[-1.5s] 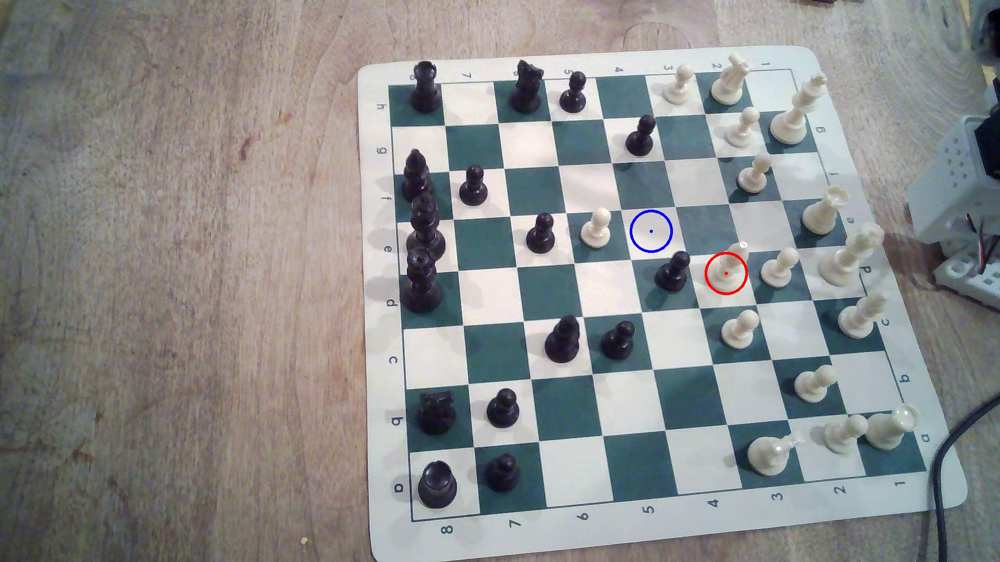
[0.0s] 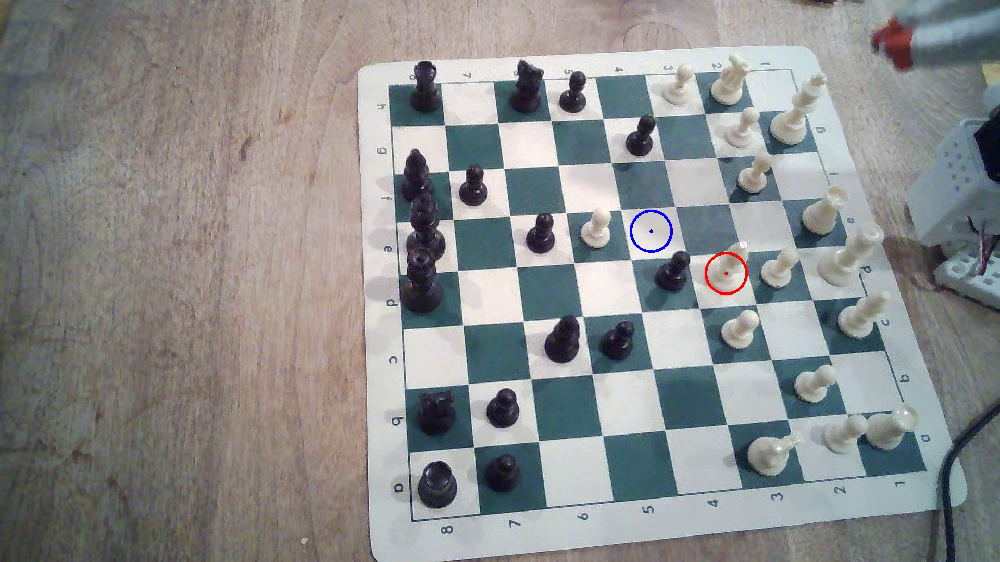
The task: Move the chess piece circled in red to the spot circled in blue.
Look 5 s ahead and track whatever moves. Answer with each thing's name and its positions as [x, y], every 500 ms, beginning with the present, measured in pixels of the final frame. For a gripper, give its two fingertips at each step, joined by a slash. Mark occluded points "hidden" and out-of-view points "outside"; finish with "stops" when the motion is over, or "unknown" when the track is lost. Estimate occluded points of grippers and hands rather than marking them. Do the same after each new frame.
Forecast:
white bishop: [730, 267] [730, 267] [730, 267] [730, 267] [730, 267] [730, 267] [731, 266] [736, 231] [703, 196] [669, 195] [662, 219]
gripper: [859, 75]/[859, 75] [843, 222]/[843, 218] [780, 254]/[780, 236] [744, 266]/[746, 249] [739, 268]/[741, 250] [728, 278]/[730, 261] [728, 278]/[730, 267] [748, 241]/[749, 230] [706, 199]/[708, 188] [668, 202]/[671, 191] [663, 221]/[666, 211]

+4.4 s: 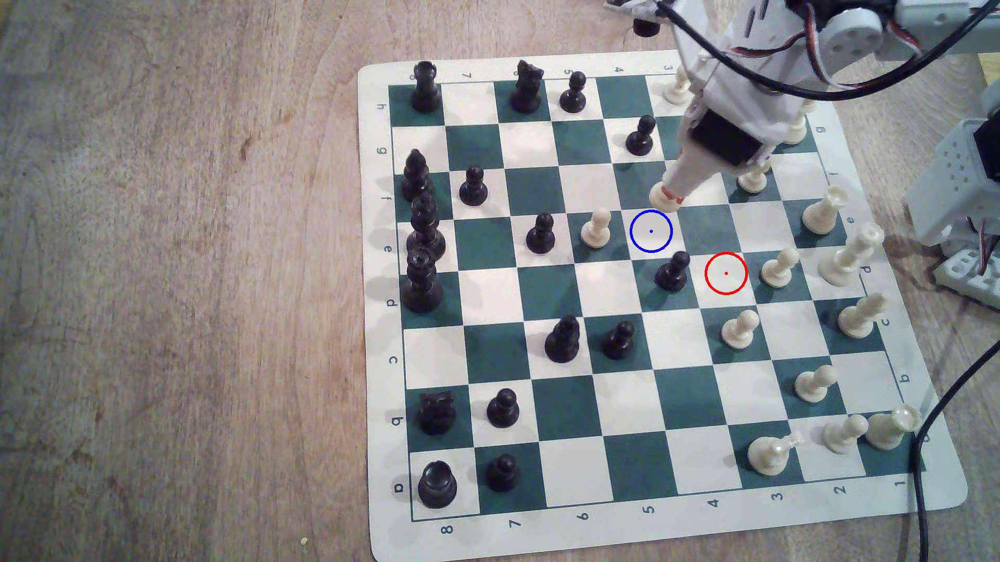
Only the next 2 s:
white bishop: [670, 189] [662, 217] [658, 225] stops
gripper: [671, 197]/[674, 186] [665, 222]/[668, 211] [662, 230]/[665, 219] [656, 234]/[659, 223] [656, 238]/[658, 228]

